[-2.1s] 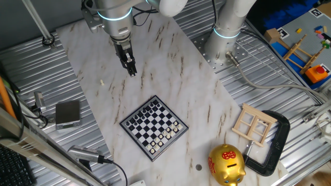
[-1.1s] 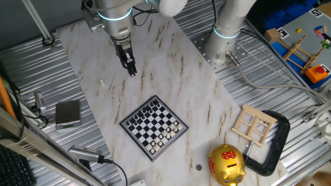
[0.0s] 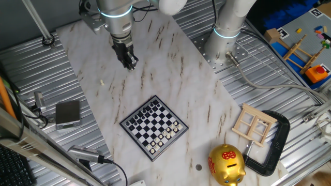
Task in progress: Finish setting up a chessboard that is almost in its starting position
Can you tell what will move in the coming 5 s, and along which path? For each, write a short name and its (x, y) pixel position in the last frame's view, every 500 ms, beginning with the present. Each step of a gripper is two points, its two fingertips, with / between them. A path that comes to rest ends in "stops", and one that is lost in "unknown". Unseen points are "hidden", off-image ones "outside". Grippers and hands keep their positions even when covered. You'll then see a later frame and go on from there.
gripper: (130, 71)/(125, 66) (128, 69)/(128, 69) (128, 69)/(128, 69) (128, 69)/(128, 69) (128, 69)/(128, 69) (125, 68)/(125, 68) (111, 65)/(111, 65) (101, 64)/(101, 64) (101, 63)/(101, 63) (103, 61)/(103, 61) (103, 61)/(103, 61)

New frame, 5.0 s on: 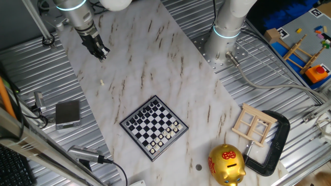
gripper: (103, 61)/(103, 61) (103, 61)/(103, 61) (101, 64)/(101, 64) (94, 69)/(94, 69) (96, 75)/(93, 74) (98, 78)/(90, 73) (98, 79)/(92, 75) (102, 79)/(96, 75) stops

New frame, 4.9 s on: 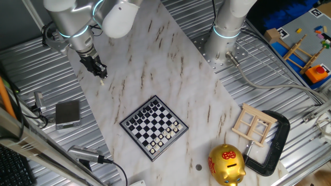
gripper: (103, 79)/(97, 76) (103, 80)/(96, 77) (103, 83)/(97, 79) (104, 83)/(98, 80) (104, 83)/(99, 80) (103, 83)/(100, 81) stops

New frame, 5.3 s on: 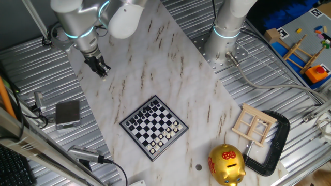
white chess piece: (103, 78) (105, 76) (105, 75) (108, 81) (111, 88) (115, 93) (117, 95) (124, 98) (133, 105) (138, 109) (138, 108)
gripper: (104, 78)/(103, 77) (105, 75)/(104, 75) (105, 75)/(104, 75) (105, 76)/(104, 75) (110, 85)/(109, 84) (117, 95)/(116, 94) (117, 94)/(116, 94) (122, 96)/(121, 95) (136, 105)/(134, 104) (139, 107)/(137, 106) (139, 107)/(137, 106)

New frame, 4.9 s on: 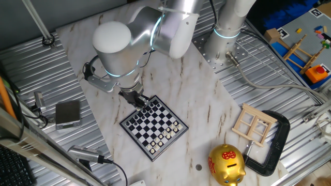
white chess piece: (138, 108) (138, 108) (149, 113) (156, 119) (159, 126) (159, 128) (159, 128) (161, 128) (166, 130) hidden hidden
gripper: (139, 107)/(137, 106) (139, 107)/(137, 106) (146, 111)/(144, 110) (154, 118)/(152, 117) (156, 124)/(155, 123) (157, 126)/(156, 126) (157, 127)/(155, 126) (157, 126)/(155, 126) (163, 129)/(162, 129) (165, 134)/(163, 133) (164, 136)/(163, 135)

